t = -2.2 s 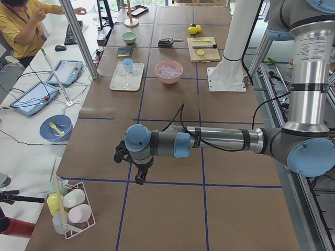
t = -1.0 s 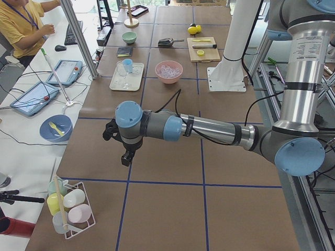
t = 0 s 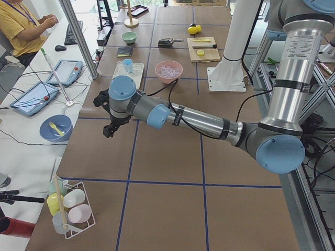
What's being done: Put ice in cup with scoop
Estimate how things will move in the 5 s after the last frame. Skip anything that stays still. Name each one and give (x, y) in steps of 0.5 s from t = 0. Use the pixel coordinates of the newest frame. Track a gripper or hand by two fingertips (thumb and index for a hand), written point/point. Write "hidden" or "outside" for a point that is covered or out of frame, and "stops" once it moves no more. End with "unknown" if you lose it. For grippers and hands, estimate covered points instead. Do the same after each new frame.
hand on the left: (54, 18)/(58, 20) (42, 12)/(44, 13) (31, 6)/(30, 6) (20, 1)/(17, 0) (17, 1)/(13, 0) (13, 1)/(9, 0) stops
hand on the right: (52, 16)/(57, 17) (53, 16)/(57, 18) (53, 16)/(58, 19) (54, 16)/(58, 20) (55, 16)/(59, 19) (56, 16)/(61, 18) (59, 15)/(62, 17) (61, 14)/(64, 16) stops
robot's left gripper: (112, 134)/(126, 122) (122, 105)/(137, 100) (138, 94)/(152, 92) (151, 89)/(164, 89) (158, 88)/(170, 89) (162, 86)/(174, 86) (163, 84)/(175, 85) stops
robot's right gripper: (166, 6)/(165, 2) (165, 6)/(164, 2) (165, 10)/(163, 6) (167, 17)/(166, 13) (171, 25)/(171, 21) (173, 29)/(173, 25) (174, 30)/(174, 26) (176, 35)/(177, 30) (178, 40)/(180, 35) (179, 42)/(181, 36) (180, 42)/(181, 39)

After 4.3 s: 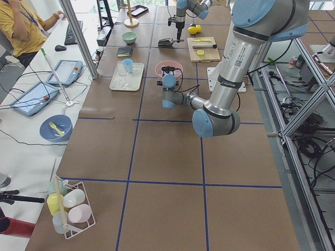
metal scoop: (168, 42) (168, 42) (168, 42) (168, 42) (168, 42) (167, 42) (167, 42) (170, 44) (176, 45) (176, 50) (176, 53)
hand on the left: (12, 2)/(8, 0) (12, 2)/(8, 0) (12, 2)/(8, 0) (11, 2)/(7, 0) (10, 2)/(7, 0) (10, 2)/(7, 0) (10, 2)/(6, 0) (10, 2)/(6, 0) (10, 2)/(7, 0) (11, 2)/(7, 0) (23, 5)/(22, 5)
robot's right gripper: (179, 41)/(180, 35) (180, 42)/(181, 37) (181, 41)/(181, 40) (181, 41)/(181, 40) (179, 41)/(179, 39) (178, 39)/(177, 37) (179, 37)/(178, 36) (183, 37)/(181, 36) (188, 34)/(186, 33) (188, 36)/(186, 35) (187, 41)/(185, 39)

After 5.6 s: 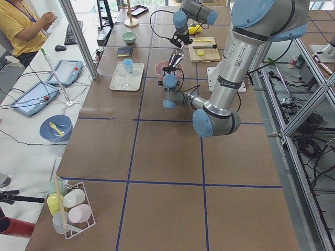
metal scoop: (176, 56) (176, 59) (176, 61) (176, 63) (176, 63) (175, 64) (173, 62) (170, 58) (167, 55) (159, 49) (149, 45)
hand on the left: (51, 13)/(55, 15) (37, 9)/(38, 10) (23, 5)/(21, 5) (10, 1)/(7, 0) (10, 1)/(7, 0) (10, 1)/(7, 0) (11, 1)/(7, 0) (12, 1)/(8, 0) (12, 1)/(9, 0) (31, 9)/(31, 9) (51, 19)/(55, 20)
robot's right gripper: (188, 43)/(186, 42) (188, 45)/(185, 44) (188, 48)/(186, 47) (187, 52)/(184, 51) (185, 55)/(183, 53) (184, 57)/(182, 56) (184, 55)/(182, 53) (184, 53)/(182, 52) (182, 50)/(180, 49) (173, 45)/(172, 43) (164, 40)/(162, 39)

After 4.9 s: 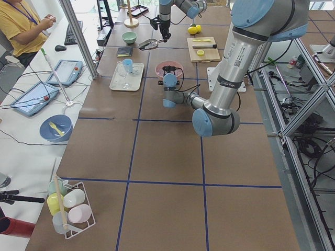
metal scoop: (150, 44) (145, 45) (140, 46) (135, 46) (135, 45) (134, 45) (134, 45) (135, 42) (136, 38) (137, 34) (148, 28)
hand on the left: (51, 19)/(55, 20) (51, 20)/(55, 22) (52, 22)/(55, 24) (52, 23)/(54, 25) (51, 25)/(54, 27) (50, 27)/(54, 28) (49, 27)/(52, 29) (44, 27)/(47, 29) (38, 28)/(42, 29) (31, 28)/(36, 29) (35, 35)/(39, 37)
hand on the right: (52, 16)/(55, 18) (55, 14)/(59, 16) (59, 12)/(62, 13) (64, 11)/(68, 10) (83, 11)/(89, 9) (88, 15)/(94, 13) (72, 14)/(76, 15) (57, 18)/(59, 20) (51, 26)/(52, 29) (46, 35)/(44, 37) (44, 37)/(43, 39)
robot's right gripper: (166, 41)/(165, 39) (156, 39)/(154, 37) (150, 40)/(148, 38) (150, 37)/(148, 35) (148, 34)/(147, 32) (148, 32)/(146, 31) (147, 32)/(146, 31) (147, 32)/(146, 31) (147, 30)/(146, 29) (152, 24)/(150, 23) (165, 20)/(164, 18)

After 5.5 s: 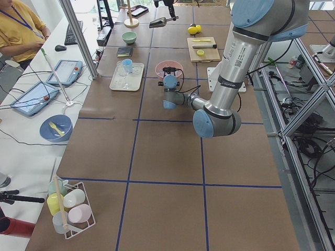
metal scoop: (160, 22) (164, 29) (167, 35) (171, 40) stops
hand on the right: (44, 37)/(43, 39) (44, 38)/(42, 40) (43, 39)/(41, 41) (42, 40)/(40, 42) (42, 40)/(40, 42) (31, 28)/(27, 28) (22, 18)/(17, 17) (22, 13)/(18, 12) (23, 11)/(19, 10) stops
robot's left gripper: (163, 84)/(174, 84) (163, 84)/(174, 84) (163, 84)/(174, 84) (163, 84)/(175, 85) (163, 85)/(175, 85) (163, 85)/(175, 85) (163, 84)/(175, 85) (162, 84)/(174, 85) (162, 86)/(174, 86) (154, 91)/(166, 90) (138, 96)/(151, 93)
robot's right gripper: (176, 20)/(176, 18) (181, 27)/(181, 26) (184, 36)/(184, 34) (184, 40)/(184, 39) (185, 41)/(185, 40) (184, 42)/(184, 38) (178, 37)/(179, 32) (171, 24)/(170, 18) (175, 6)/(172, 1) (181, 0)/outside outside

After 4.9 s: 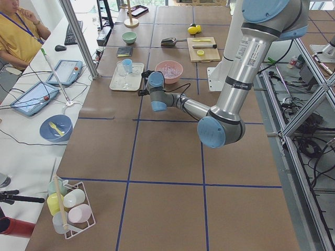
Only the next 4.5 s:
robot's left gripper: (142, 95)/(154, 93) (126, 102)/(138, 97) (112, 129)/(122, 117) (121, 158)/(128, 142) (137, 178)/(141, 160) (138, 180)/(144, 161) (143, 183)/(149, 164) (145, 184)/(151, 166) stops

